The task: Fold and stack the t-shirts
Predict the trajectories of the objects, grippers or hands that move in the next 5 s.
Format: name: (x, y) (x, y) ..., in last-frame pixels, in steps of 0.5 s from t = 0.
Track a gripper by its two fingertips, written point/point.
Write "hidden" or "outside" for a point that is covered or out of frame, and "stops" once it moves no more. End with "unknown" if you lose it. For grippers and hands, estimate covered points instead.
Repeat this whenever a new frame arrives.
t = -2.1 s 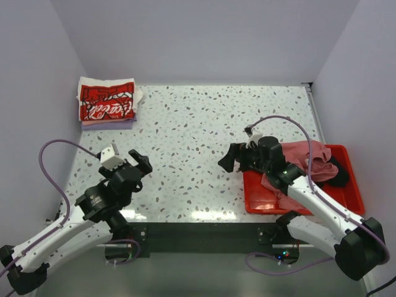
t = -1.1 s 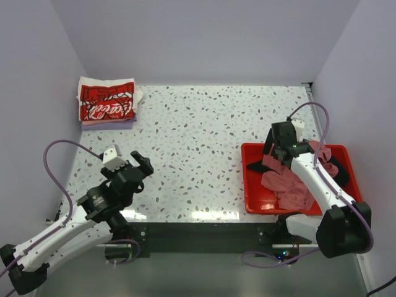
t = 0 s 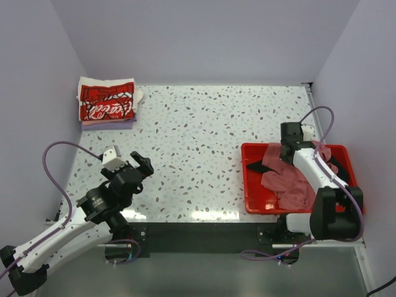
pink t-shirt: (297, 173) (297, 173) (297, 173) (296, 172) (293, 169) (289, 151) (262, 116) (194, 100) (160, 111) (167, 141) (167, 143)
robot's left gripper: (129, 169)/(148, 159) (129, 169)/(148, 159) (129, 169)/(148, 159) (128, 169)/(147, 159) (127, 170)/(147, 160) (128, 170)/(148, 160) (128, 171)/(148, 161) (128, 172)/(148, 162) (129, 172)/(149, 162) (128, 183)/(146, 171) (126, 180)/(142, 167)
robot's right gripper: (291, 160)/(291, 160) (299, 141)/(299, 141) (282, 156)/(301, 165) (295, 163)/(295, 163) (301, 140)/(301, 140) (295, 96)/(295, 96) (238, 47)/(239, 47) (176, 18)/(176, 18) (173, 52)/(173, 52) (227, 124)/(227, 124) (228, 131)/(228, 131)

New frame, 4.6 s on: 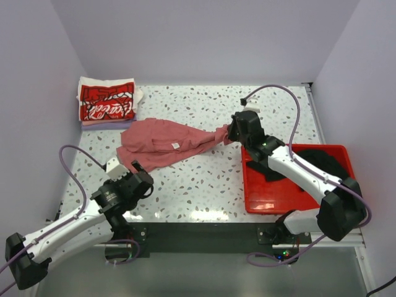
pink t-shirt: (167, 143) (167, 143) (167, 143) (167, 144) (155, 133) (149, 134) (155, 157) (178, 168) (184, 174) stops
robot's left gripper: (127, 185)/(145, 173) (126, 179)/(142, 166) (128, 173)/(139, 165) (135, 167)/(135, 167) (111, 128)/(111, 128) (21, 115)/(21, 115) outside (85, 97)/(85, 97) (99, 128)/(115, 116) (101, 135)/(118, 119) (120, 166)/(135, 152)
robot's right gripper: (229, 128)/(229, 128) (227, 132)/(228, 132) (226, 136)/(226, 136) (226, 138)/(226, 138) (231, 115)/(232, 115) (273, 72)/(274, 72) (308, 80)/(308, 80) (229, 64)/(230, 64) (205, 108)/(222, 107) (203, 107)/(222, 104) (193, 157)/(211, 151)

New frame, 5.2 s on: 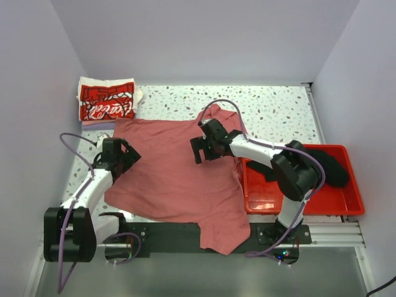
pink t-shirt: (181, 173) (181, 166) (184, 153) stops
robot's left gripper: (122, 170)/(137, 156) (121, 162)/(136, 149) (121, 147)/(136, 135) (109, 156)/(122, 139) (104, 185)/(112, 170) (108, 178)/(110, 174) (107, 173)/(107, 173) (101, 165)/(101, 165) (102, 164)/(102, 164) (105, 165)/(105, 165) (106, 165)/(106, 165)
robot's right gripper: (196, 161)/(215, 156) (195, 148)/(213, 144) (193, 129)/(210, 126) (198, 130)/(216, 126) (208, 130)/(225, 126) (208, 129)/(225, 126) (210, 132)/(227, 128) (199, 152)/(217, 143) (201, 212)/(215, 194) (215, 225)/(229, 210) (219, 220)/(230, 211)

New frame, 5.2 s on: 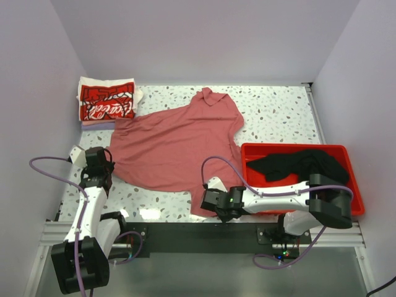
pink t-shirt: (186, 153) (184, 148) (173, 128) (153, 117) (140, 142) (160, 165) (172, 178) (174, 172) (174, 175) (173, 178) (173, 179)
robot's left gripper: (106, 165)/(106, 165) (107, 163)/(107, 163) (95, 121)/(95, 121) (41, 79)/(41, 79) outside (17, 91)/(17, 90) (101, 127)/(101, 127) (108, 126)/(108, 126) (106, 131)/(106, 131) (104, 144)/(104, 144) (102, 146)/(102, 146)
robot's right gripper: (224, 216)/(229, 212) (228, 195)/(228, 194) (227, 124)/(227, 124) (253, 76)/(254, 75) (307, 67)/(308, 67) (265, 50)/(266, 50) (223, 97)/(224, 97) (222, 101)/(223, 101) (228, 114)/(229, 114) (229, 132)/(230, 132) (232, 142)/(233, 142)

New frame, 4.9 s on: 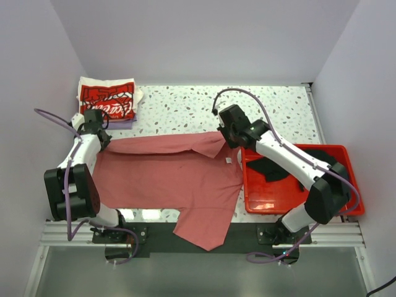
robot's left gripper: (102, 146)/(102, 146) (101, 152)/(101, 151) (89, 156)/(102, 137) (107, 155)/(121, 139) (112, 160)/(126, 145) (118, 156)/(133, 142) (118, 158)/(133, 144) stops
robot's right gripper: (232, 140)/(233, 140) (231, 162)/(233, 161) (217, 169)/(234, 155) (200, 175)/(215, 161) (191, 190)/(205, 177) (195, 185)/(210, 174) (206, 176)/(209, 174) (207, 175)/(208, 175) (202, 177)/(208, 173) (207, 174)/(208, 173) (215, 167)/(219, 163)

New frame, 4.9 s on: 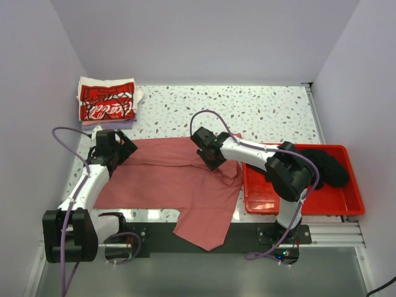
robot's right gripper: (214, 167)/(218, 164) (219, 158)/(228, 151) (198, 177)/(209, 165) (200, 186)/(209, 176) (205, 176)/(214, 168) (209, 173)/(215, 167) (212, 171)/(212, 171) (208, 178)/(208, 178) (200, 185)/(201, 185) (190, 186)/(194, 184) (190, 177)/(206, 168)

